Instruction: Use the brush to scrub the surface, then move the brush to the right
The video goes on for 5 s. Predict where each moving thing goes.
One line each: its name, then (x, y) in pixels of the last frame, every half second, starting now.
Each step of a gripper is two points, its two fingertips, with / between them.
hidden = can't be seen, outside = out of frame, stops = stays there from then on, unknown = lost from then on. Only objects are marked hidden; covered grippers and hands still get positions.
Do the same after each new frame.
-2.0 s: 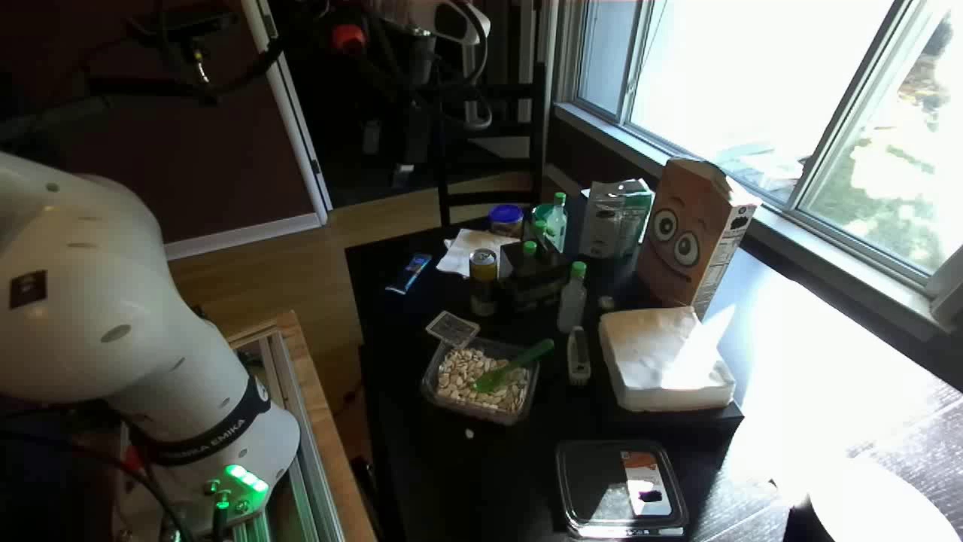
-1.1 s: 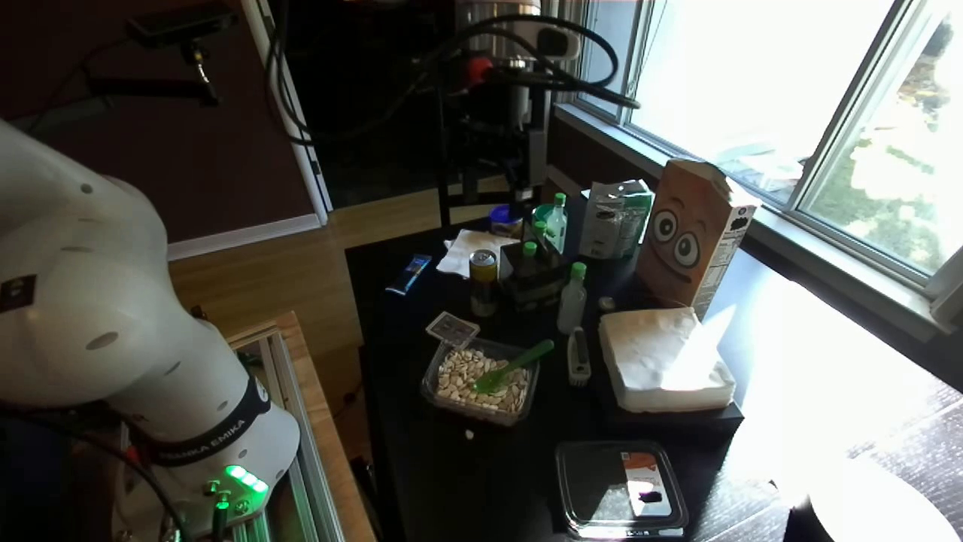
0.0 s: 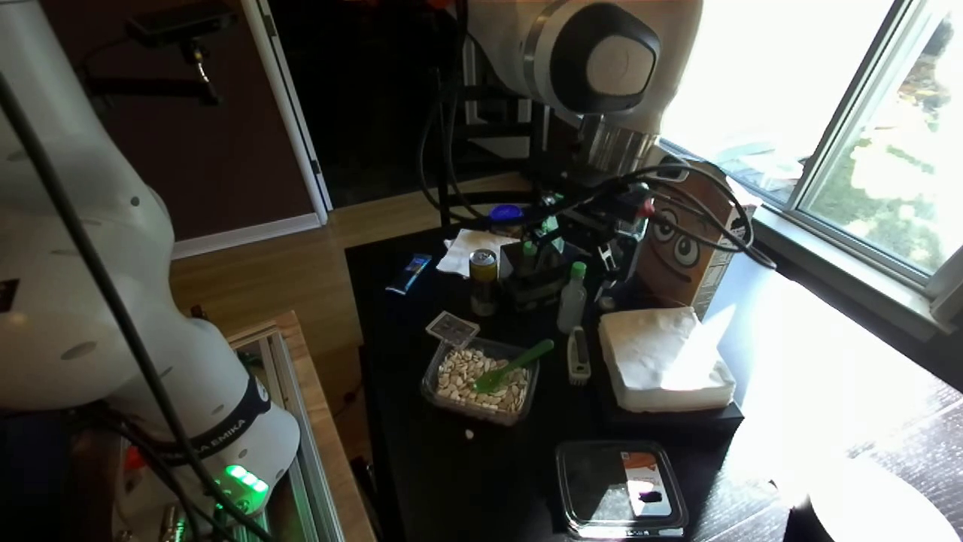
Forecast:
small white brush: (578, 357) (578, 357) (578, 357) (578, 357) (578, 357) (578, 358) (564, 348) (547, 338) (543, 335) (545, 343) (540, 344)
gripper: (594, 299)/(541, 272) (573, 323)/(529, 294) (572, 325)/(528, 297) (593, 330)/(548, 305) (598, 345)/(557, 323) (597, 358)/(570, 343) (585, 348)/(575, 342) (565, 336)/(556, 330) (567, 334)/(558, 328) (570, 341)/(563, 335) (557, 340)/(539, 324)

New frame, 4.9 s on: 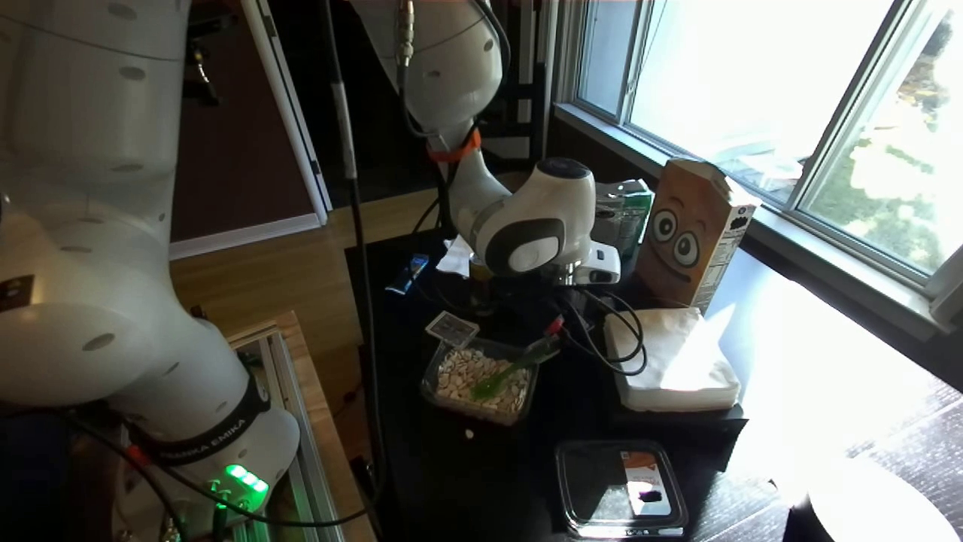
small white brush: (543, 348) (531, 333) stops
gripper: (565, 347)/(551, 335) (554, 323)/(525, 294) (550, 330)/(520, 296) (557, 313)/(523, 284) (560, 306)/(524, 279) (560, 320)/(525, 298) (561, 320)/(527, 301) (560, 319)/(535, 305) (550, 324)/(535, 314) (551, 331)/(526, 313) (562, 340)/(533, 316)

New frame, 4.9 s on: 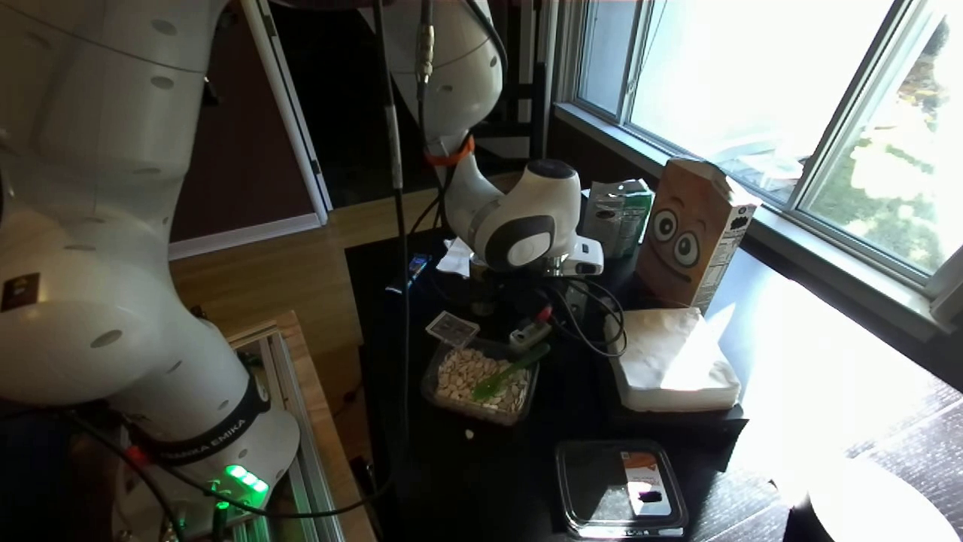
small white brush: (530, 334) (532, 342) (537, 347) (525, 329) (540, 339) (551, 345) (546, 341) (555, 350) (548, 344) (552, 329) (577, 321)
gripper: (562, 339)/(532, 315) (555, 343)/(539, 329) (564, 353)/(552, 341) (540, 327)/(527, 317) (575, 349)/(562, 337) (566, 342)/(553, 330) (568, 345)/(555, 334) (583, 360)/(570, 347) (558, 337)/(544, 326) (570, 343)/(556, 330) (605, 305)/(591, 290)

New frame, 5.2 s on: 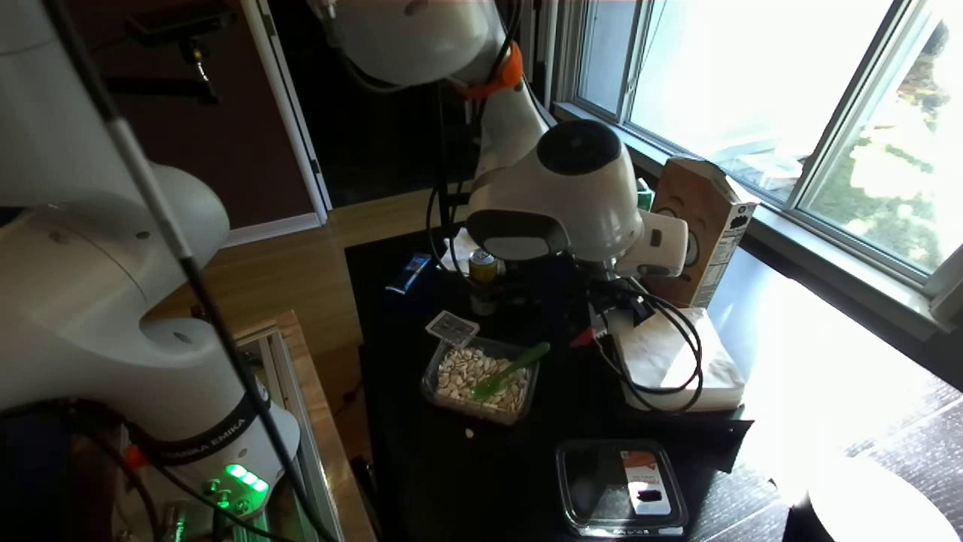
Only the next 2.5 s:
small white brush: (593, 324) (610, 402) (602, 432) hidden (611, 522) hidden
gripper: (630, 320)/(615, 303) (649, 414)/(639, 388) (642, 439)/(634, 412) outside outside/(667, 520) outside

